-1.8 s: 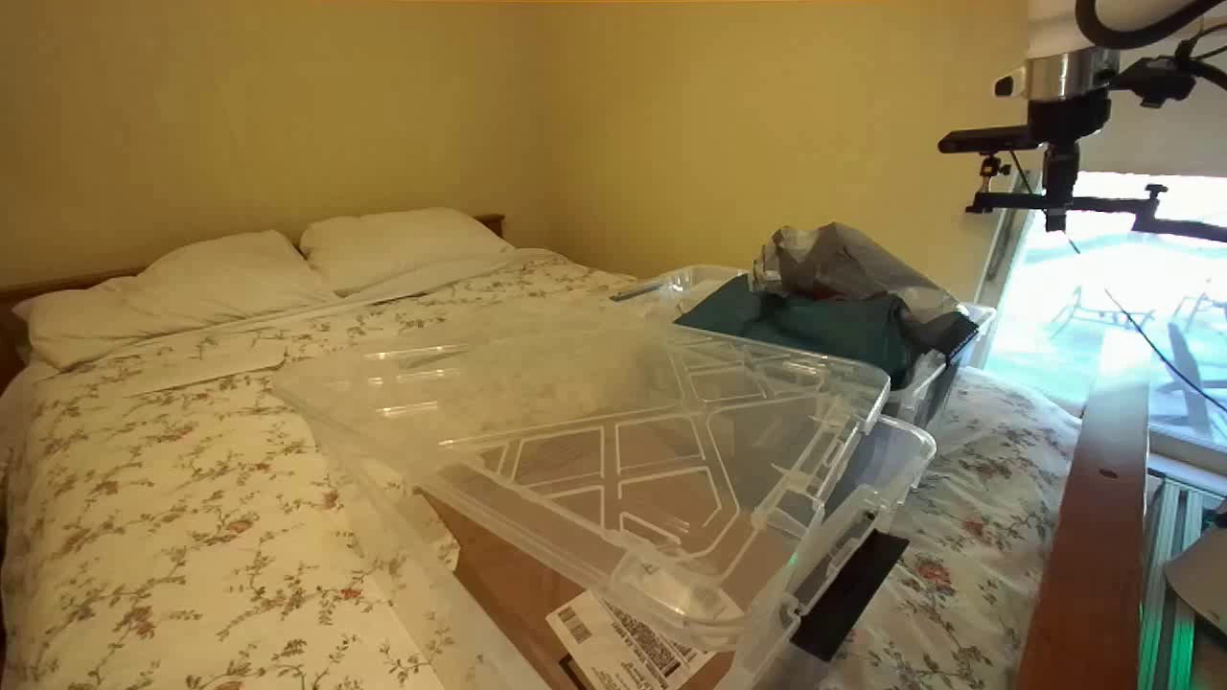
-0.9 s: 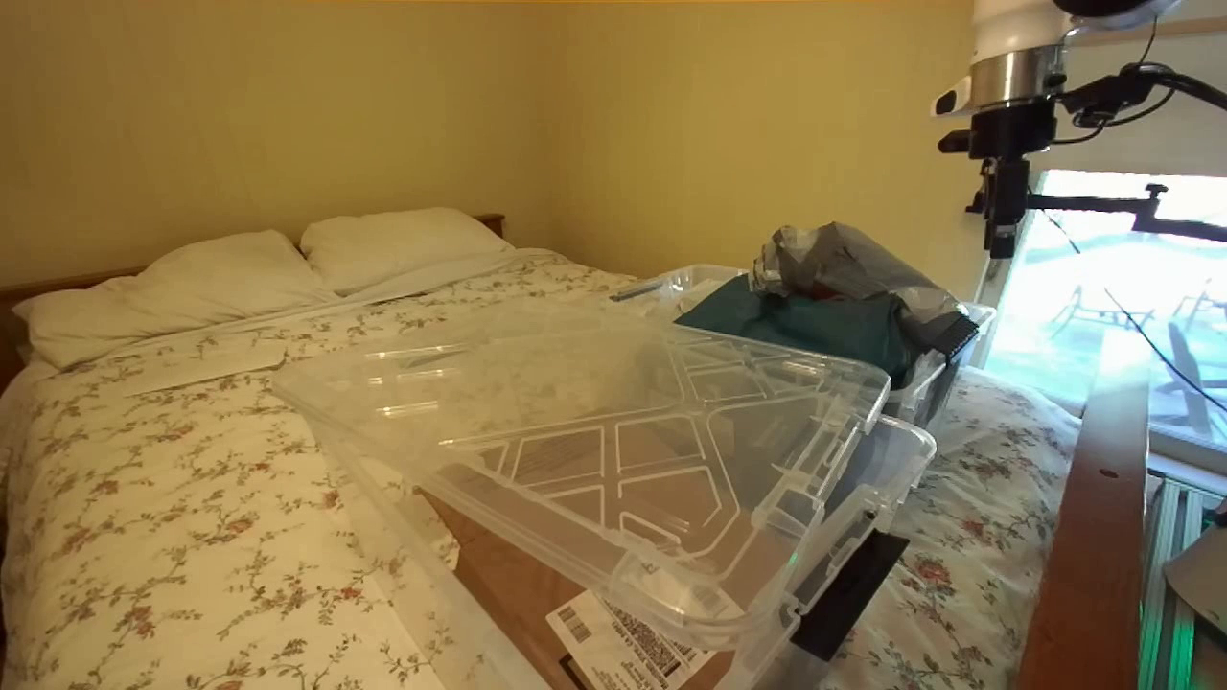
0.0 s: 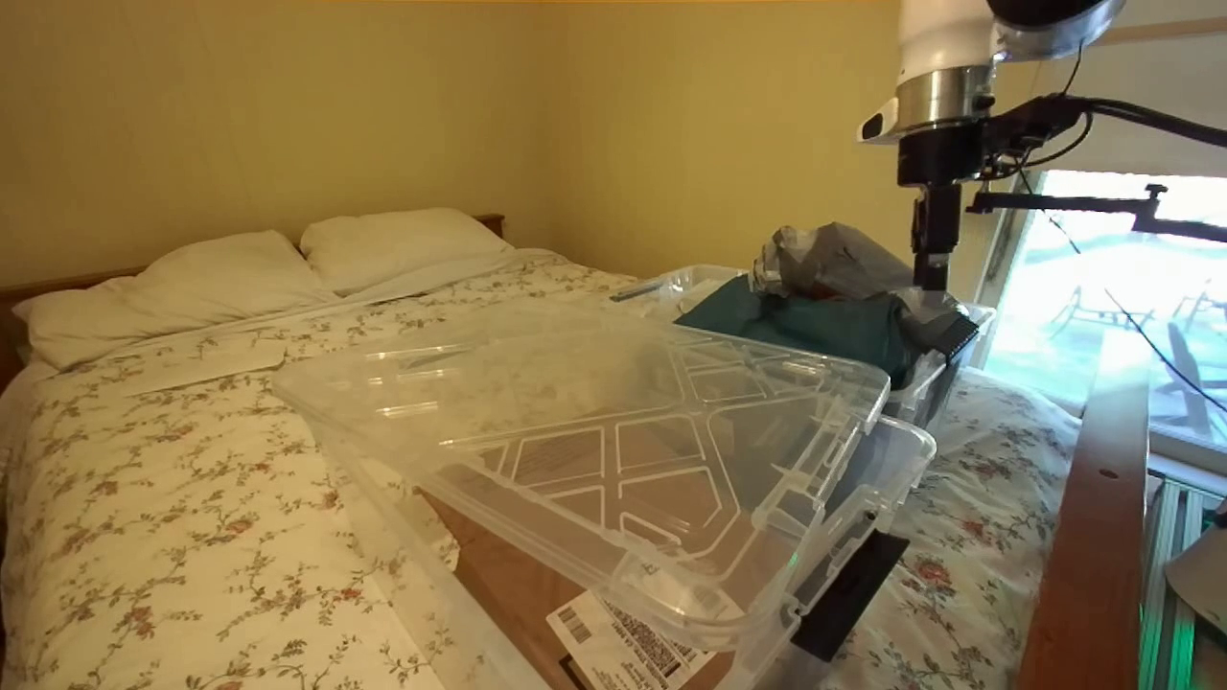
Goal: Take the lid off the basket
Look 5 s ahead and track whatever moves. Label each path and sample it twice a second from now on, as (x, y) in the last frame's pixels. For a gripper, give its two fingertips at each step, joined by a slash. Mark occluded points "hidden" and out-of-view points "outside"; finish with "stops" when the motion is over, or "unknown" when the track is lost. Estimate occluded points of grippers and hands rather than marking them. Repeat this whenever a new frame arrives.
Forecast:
clear plastic lid: (610, 433) (610, 433) (604, 435) (593, 439) (577, 445) (577, 445) (566, 445) (553, 445) (561, 437) (583, 423) (607, 344)
gripper: (925, 284)/(933, 291) (816, 318)/(807, 317) (778, 362)/(758, 363) (767, 352)/(759, 332) (765, 336)/(761, 327) (736, 349)/(718, 344) (716, 361)/(692, 355) (700, 366)/(689, 355) (705, 356)/(701, 343) (702, 296)/(700, 285) (699, 148)/(691, 138)

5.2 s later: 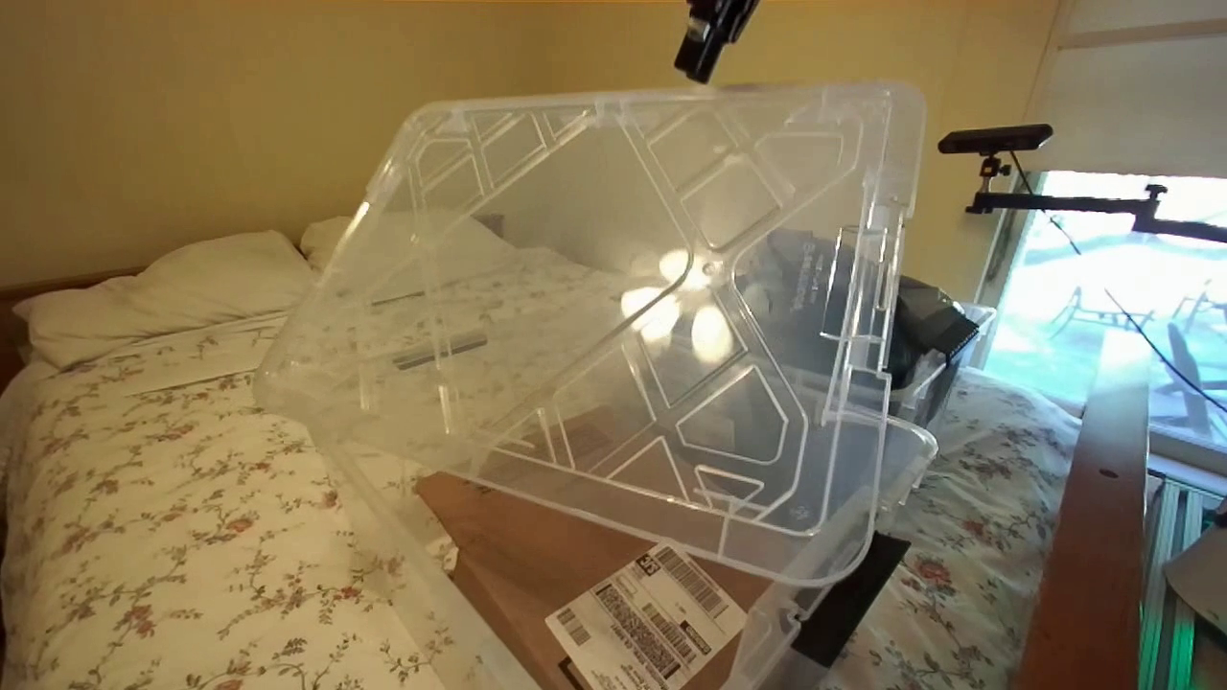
clear plastic lid: (617, 312) (583, 415) (581, 424) (581, 424) (581, 424) (581, 424) (581, 424) (581, 424) (581, 424) (576, 421) (565, 421)
gripper: (694, 78)/(683, 70) outside (720, 40)/(692, 48) (718, 44)/(686, 51) (681, 169)/(659, 165) (674, 245)/(656, 236) (680, 270)/(661, 255) (707, 314)/(688, 287) (709, 342)/(687, 309) (709, 348)/(684, 317) (703, 331)/(668, 295)

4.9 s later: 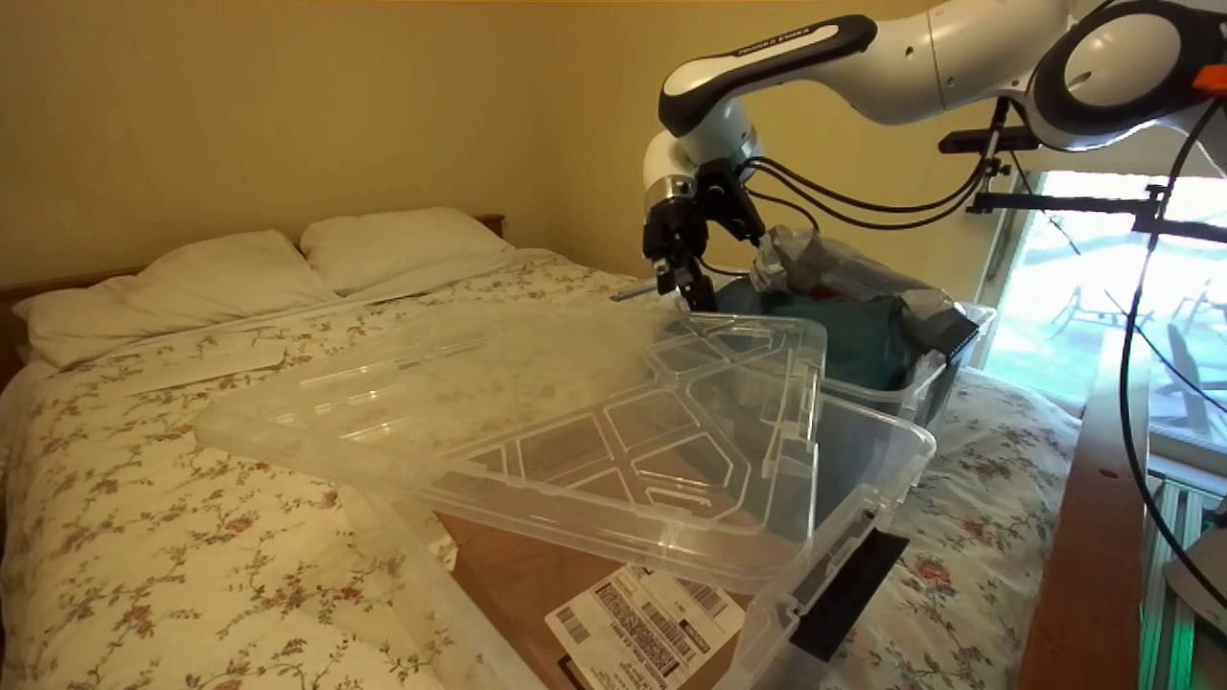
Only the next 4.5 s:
clear plastic lid: (566, 420) (559, 428) (553, 436) (553, 424) (565, 360) (584, 225) (647, 155) (645, 153) (693, 202) (788, 295)
gripper: (705, 334)/(671, 299) (702, 346)/(663, 313) (696, 357)/(672, 338) (684, 326)/(669, 312) (665, 247)/(655, 229) (649, 59)/(649, 54) outside outside (629, 76)/(629, 76) (695, 171)/(694, 170)

